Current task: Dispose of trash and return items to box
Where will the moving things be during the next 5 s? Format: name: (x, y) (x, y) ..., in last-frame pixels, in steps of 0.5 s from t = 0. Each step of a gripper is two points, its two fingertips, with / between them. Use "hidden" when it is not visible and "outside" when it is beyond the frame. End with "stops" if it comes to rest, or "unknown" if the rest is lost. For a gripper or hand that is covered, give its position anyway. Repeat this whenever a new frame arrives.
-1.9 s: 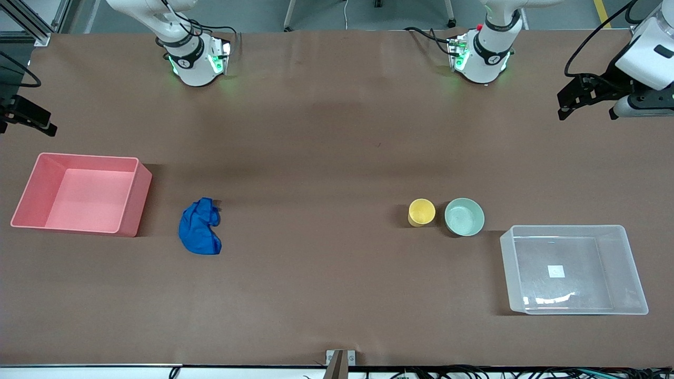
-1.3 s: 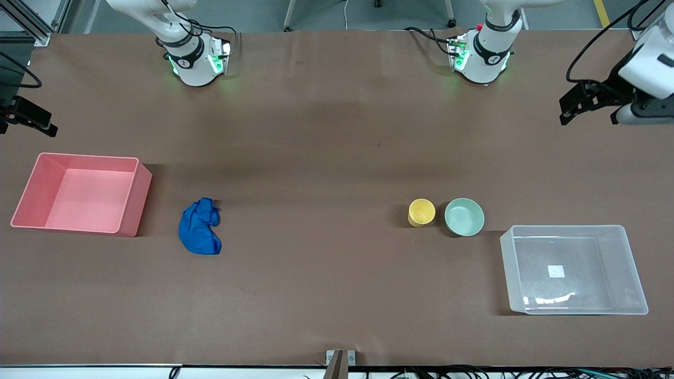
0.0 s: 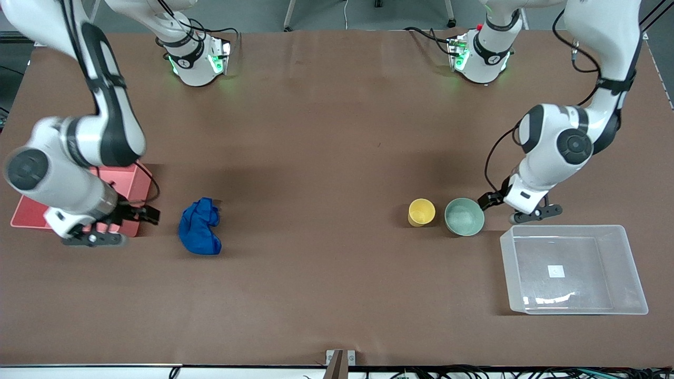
blue crumpled cloth: (199, 226) (199, 226) (199, 226) (198, 225) (193, 224) (153, 220) (109, 208) (103, 204) (103, 201) (109, 208) (110, 208)
green bowl: (463, 217) (463, 217) (486, 220) (516, 225) (553, 242) (551, 257) (541, 260) stops
robot's left gripper: (483, 209)/(508, 203) (469, 218)/(483, 214) (478, 221)/(479, 221) (523, 221)/(524, 221) (571, 246)/(572, 246) (568, 263)/(569, 263) (553, 263)/(554, 263) (552, 267)/(565, 269) (540, 247)/(571, 247) (475, 222)/(504, 217) (432, 211)/(452, 207)
robot's right gripper: (123, 223)/(156, 222) (162, 241)/(192, 241) (172, 236)/(200, 236) (178, 232)/(195, 232) (181, 229)/(183, 229) (143, 224)/(145, 224) (92, 212)/(94, 212) (75, 199)/(77, 199) (87, 204)/(92, 204) (54, 213)/(81, 214) (10, 199)/(50, 200)

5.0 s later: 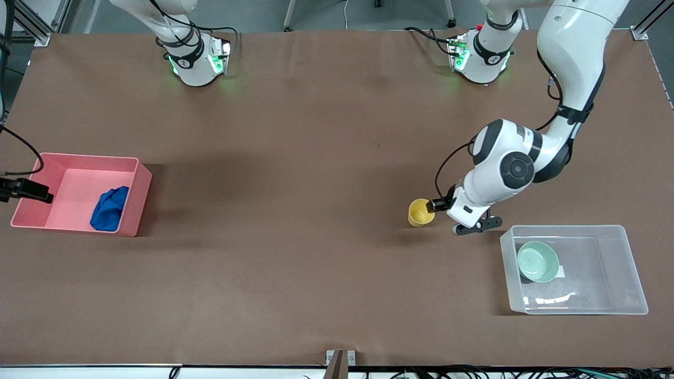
yellow cup: (421, 213) (421, 213) (426, 213) (466, 216) (545, 229) (548, 244) (547, 251) (542, 253) stops
robot's left gripper: (431, 211)/(451, 206) (425, 209)/(439, 205) (429, 211)/(431, 210) (477, 213)/(478, 213) (562, 229)/(563, 229) (568, 246)/(569, 246) (555, 253)/(556, 253) (554, 256)/(571, 256) (595, 235)/(631, 235) (597, 189)/(642, 188) (578, 151)/(628, 151)
robot's right gripper: (9, 198)/(50, 199) (8, 154)/(52, 156) (4, 135)/(50, 136) outside/(40, 132) (1, 129)/(48, 130) outside/(46, 132) outside/(46, 133) outside/(46, 134) (1, 133)/(47, 135) (9, 145)/(51, 148) (25, 171)/(62, 174)

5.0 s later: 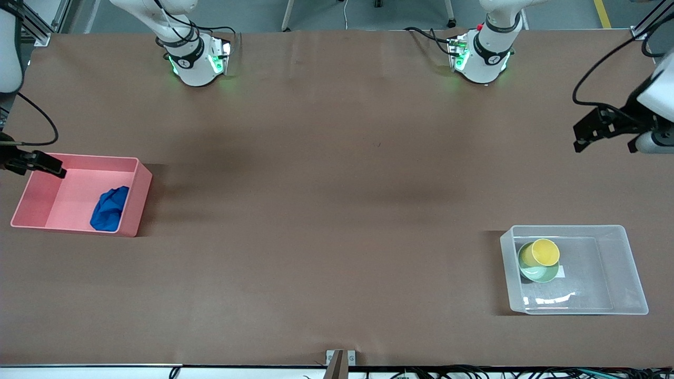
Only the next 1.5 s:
robot's left gripper: (577, 149)/(627, 150) (560, 127)/(607, 128) stops
robot's right gripper: (27, 172)/(63, 175) (10, 161)/(50, 163) outside/(36, 139) outside/(40, 137)

